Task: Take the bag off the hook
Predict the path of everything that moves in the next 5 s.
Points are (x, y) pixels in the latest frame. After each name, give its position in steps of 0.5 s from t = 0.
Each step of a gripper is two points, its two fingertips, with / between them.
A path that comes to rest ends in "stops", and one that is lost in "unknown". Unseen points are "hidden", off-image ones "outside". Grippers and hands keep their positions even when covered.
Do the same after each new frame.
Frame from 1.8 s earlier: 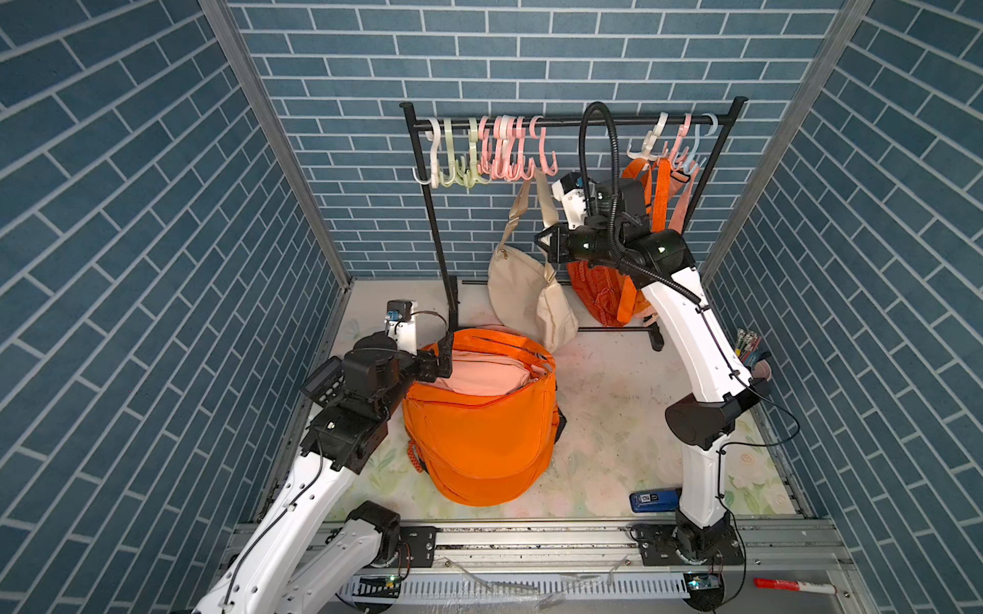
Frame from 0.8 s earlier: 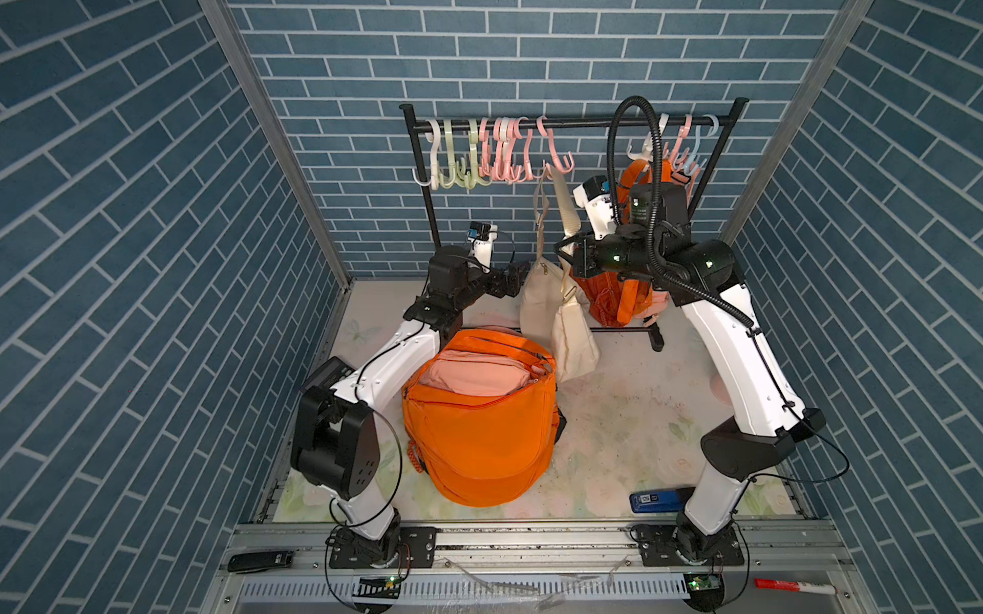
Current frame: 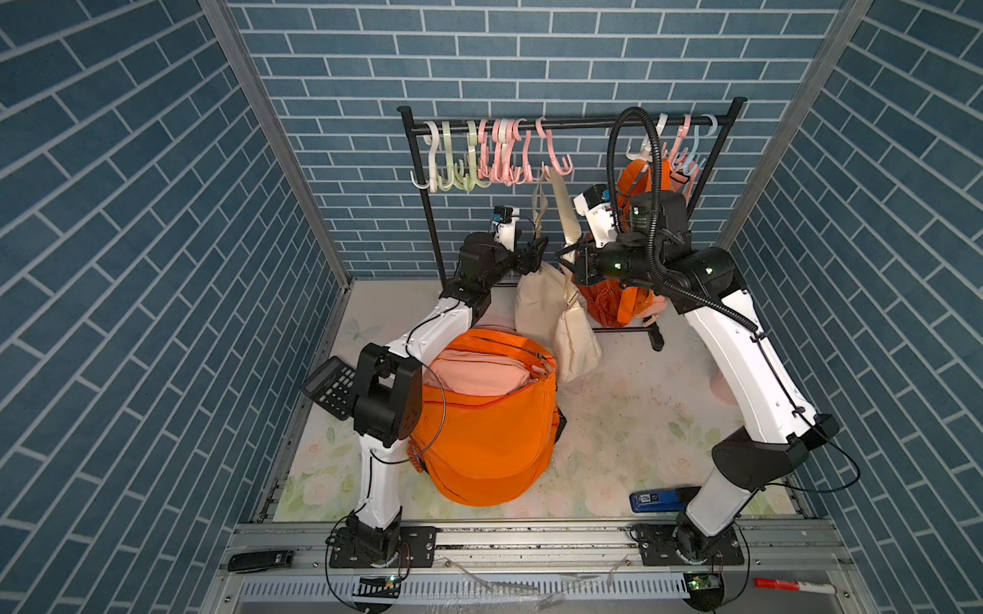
beige shoulder bag: (556, 310) (557, 303) (558, 295) (556, 276) (545, 263) (536, 260) (523, 296) (505, 355) (498, 397) (488, 423) (488, 421)
robot's left gripper: (522, 230)/(547, 238) (535, 225)/(536, 225) (531, 215)/(532, 215) (526, 201)/(527, 201) (508, 154)/(510, 154) (489, 149)/(490, 150) (448, 185)/(450, 185) (412, 267)/(414, 267) (399, 345)/(401, 346) (396, 352)/(398, 352) (399, 343)/(400, 343)
robot's right gripper: (556, 257)/(556, 256) (562, 256)/(562, 256) (592, 234)/(592, 234) (611, 193)/(612, 193) (611, 168)/(612, 168) (629, 152)/(629, 152) (638, 180)/(638, 180) (628, 245)/(628, 245) (591, 306)/(592, 305) (554, 304)/(554, 303) (543, 304)/(544, 304)

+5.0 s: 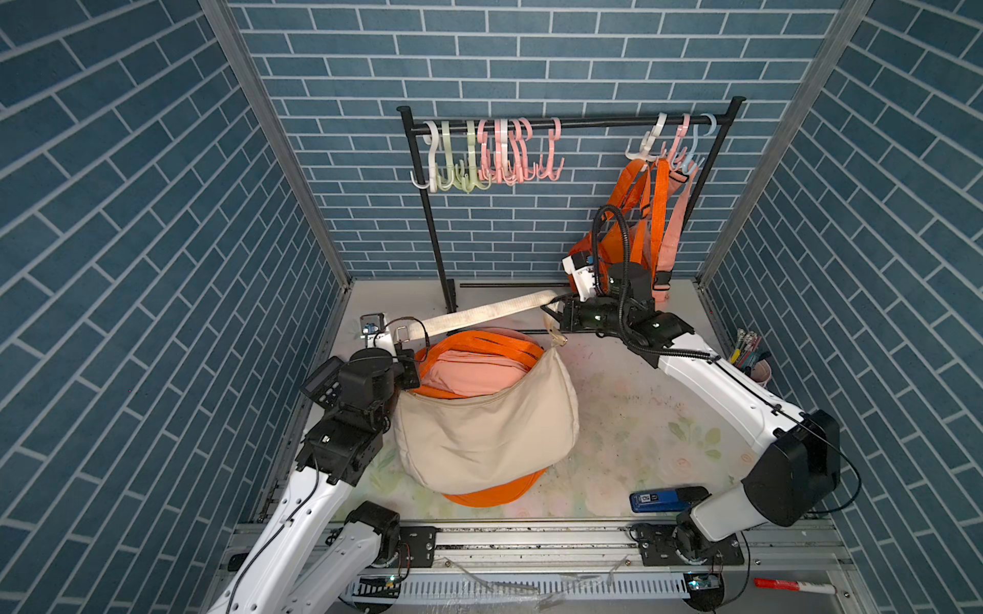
dark orange waist bag: (604, 273) (604, 273) (604, 273) (604, 273) (604, 273) (604, 273) (604, 273) (604, 273) (604, 272) (590, 278) (567, 287)
white plastic hook: (650, 141) (650, 141) (650, 141) (650, 141) (650, 141) (650, 141) (650, 141) (650, 141) (650, 141) (631, 144) (600, 147)
robot's left gripper: (399, 343)/(400, 343) (411, 352)/(413, 352) (405, 354)/(413, 351) (386, 346)/(417, 335) (381, 317)/(428, 312) (388, 338)/(434, 339) stops
robot's right gripper: (543, 304)/(544, 304) (530, 314)/(530, 314) (514, 317)/(524, 316) (518, 311)/(535, 307) (567, 279)/(588, 275) (622, 265)/(646, 269) (625, 255)/(648, 261) (621, 242)/(642, 247) (626, 249)/(626, 249) (608, 243)/(608, 244) (571, 255)/(572, 255)

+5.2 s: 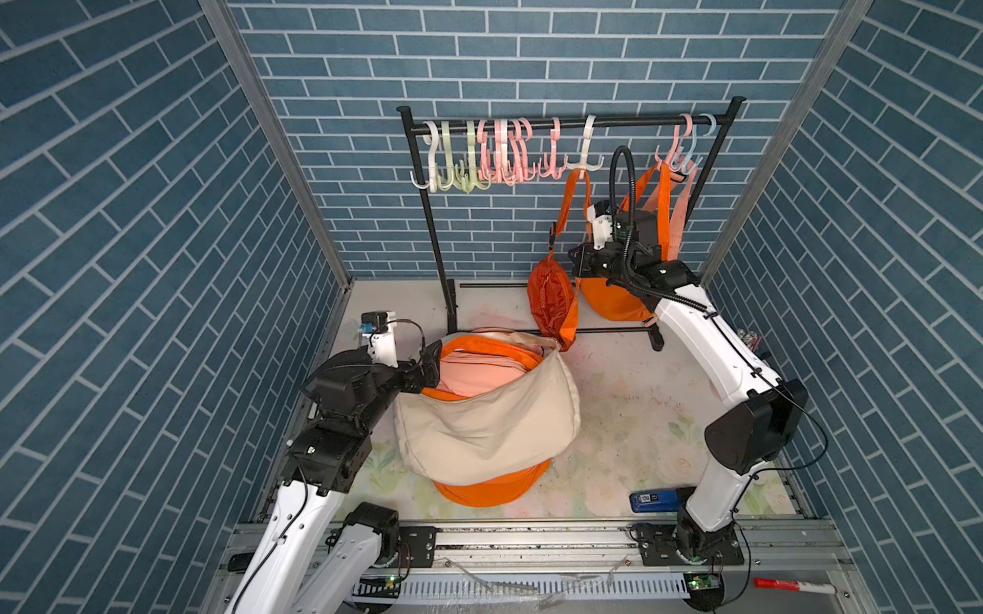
dark orange waist bag: (555, 292) (560, 297) (566, 302) (566, 306) (566, 310) (564, 308) (573, 309) (568, 297) (573, 286) (572, 294) (548, 325)
robot's left gripper: (397, 340)/(441, 343) (428, 307)/(468, 313) (477, 254)/(516, 268) (519, 232)/(552, 248) (555, 224)/(585, 240) (573, 202)/(600, 216) (578, 205)/(580, 206) (577, 199)/(578, 200) (569, 181)/(570, 182) (542, 177)/(543, 178) (498, 219)/(500, 220)
robot's right gripper: (569, 253)/(569, 253) (574, 252)/(575, 252) (571, 256)/(571, 256) (573, 270)/(574, 270) (576, 276)/(576, 276) (578, 282)/(578, 282) (578, 287)/(578, 287) (589, 269)/(590, 269) (606, 243)/(606, 243) (635, 234)/(635, 234) (626, 249)/(627, 249)

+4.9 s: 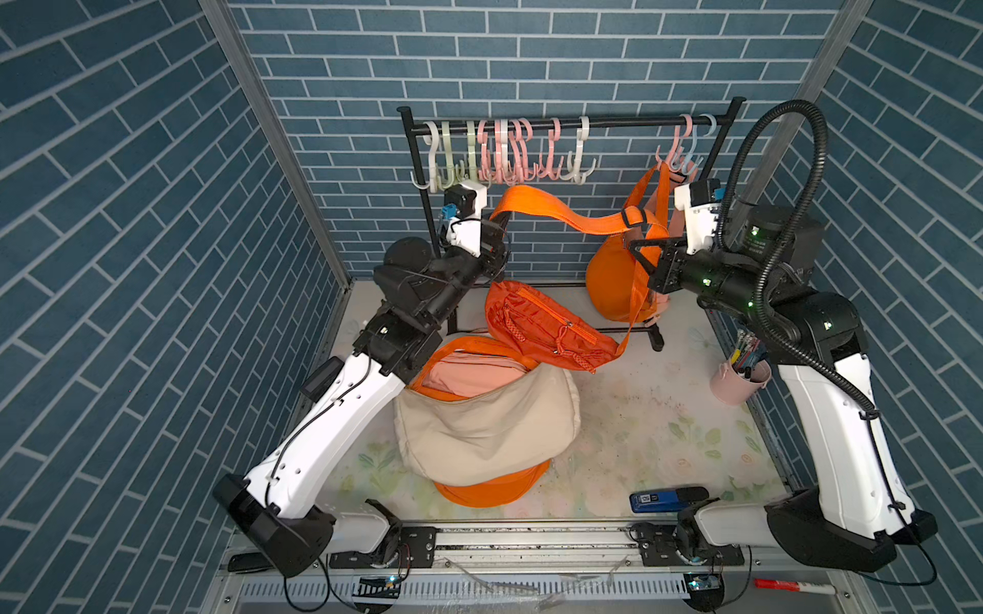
dark orange waist bag: (553, 316) (527, 359) (498, 411) (484, 431) (478, 430) stops
robot's left gripper: (507, 209)/(509, 210) (455, 259)/(457, 260) (410, 330)/(412, 331) (412, 348)/(413, 348) (412, 349)/(414, 349) (417, 350)/(423, 349) (398, 356)/(433, 346) (394, 330)/(439, 329) (405, 362)/(447, 367) stops
robot's right gripper: (631, 245)/(631, 245) (623, 264)/(623, 264) (585, 292)/(585, 292) (549, 301)/(549, 301) (540, 300)/(540, 300) (527, 314)/(537, 310) (524, 317)/(544, 309) (592, 275)/(620, 270) (654, 236)/(684, 241) (647, 215)/(669, 219) (647, 213)/(647, 213)

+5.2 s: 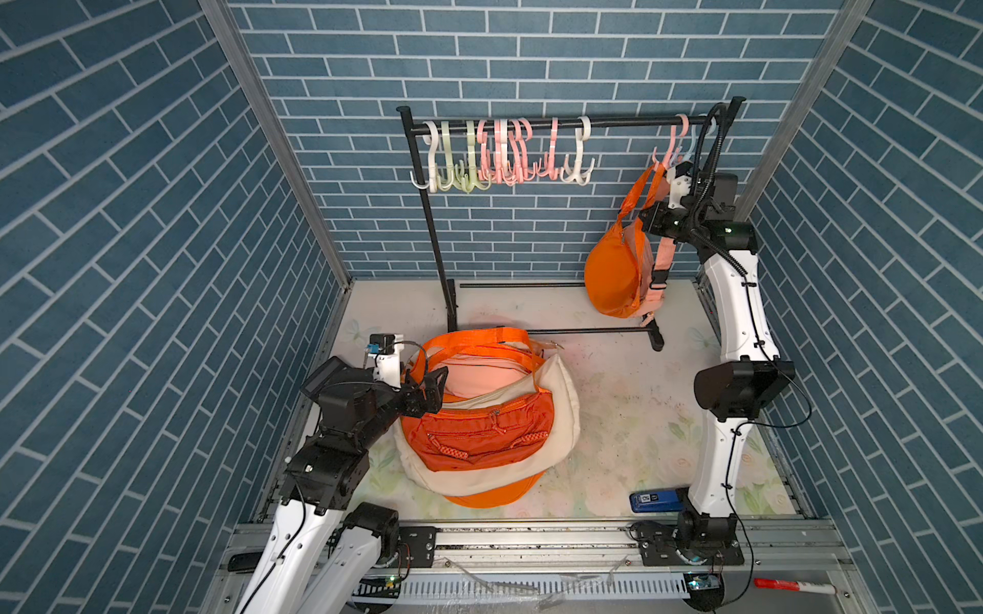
bright orange crescent bag: (617, 262) (591, 272) (560, 282) (558, 286) (560, 286) (552, 286) (559, 288) (554, 288) (553, 277) (552, 267) (551, 261)
white plastic hook: (579, 152) (579, 152) (562, 153) (553, 153) stops
pink plastic hook: (671, 143) (619, 147) (589, 150) (577, 150) stops
robot's left gripper: (406, 364)/(447, 370) (404, 364)/(446, 369) (412, 357)/(450, 361) (448, 297)/(483, 304) (487, 245)/(518, 256) (520, 219)/(546, 232) (545, 200)/(567, 213) (569, 203)/(570, 204) (568, 200)/(570, 201) (558, 175)/(559, 176) (543, 176)/(545, 177)
robot's right gripper: (638, 214)/(638, 214) (593, 221)/(593, 221) (565, 230)/(565, 230) (565, 227)/(565, 227) (564, 231)/(564, 231) (561, 238)/(561, 238) (558, 244)/(559, 244) (564, 250)/(564, 250) (592, 219)/(592, 219) (600, 197)/(601, 197) (605, 174)/(605, 174)

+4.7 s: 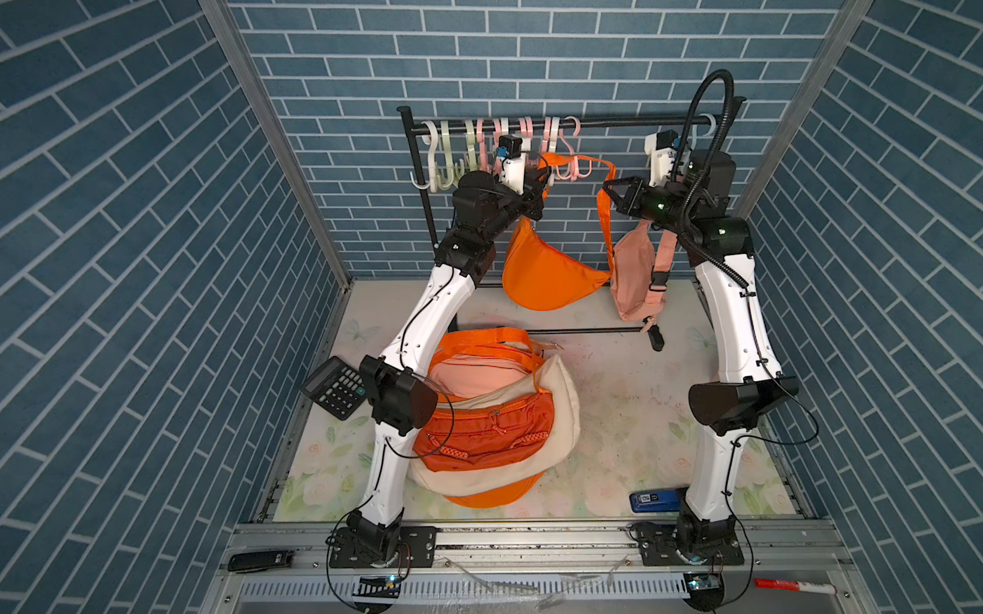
bright orange crescent bag: (551, 262) (550, 260) (555, 258) (554, 263) (541, 288) (526, 338) (473, 412) (376, 459) (387, 424) (400, 412) (407, 409)
robot's left gripper: (548, 167)/(549, 168) (541, 171)/(543, 172) (540, 169)/(542, 170) (539, 152)/(541, 152) (517, 181)/(519, 182) (478, 245)/(480, 247) (432, 325)/(434, 327) (368, 330)/(370, 331) (410, 289)/(412, 290) (432, 275)/(434, 276) (439, 272)/(441, 273)
robot's right gripper: (605, 185)/(605, 185) (603, 169)/(603, 170) (604, 164)/(604, 164) (622, 148)/(622, 148) (619, 168)/(619, 168) (613, 224)/(613, 224) (616, 287)/(616, 287) (642, 262)/(642, 262) (549, 320)/(562, 308) (476, 399)/(487, 374) (448, 425)/(456, 397)

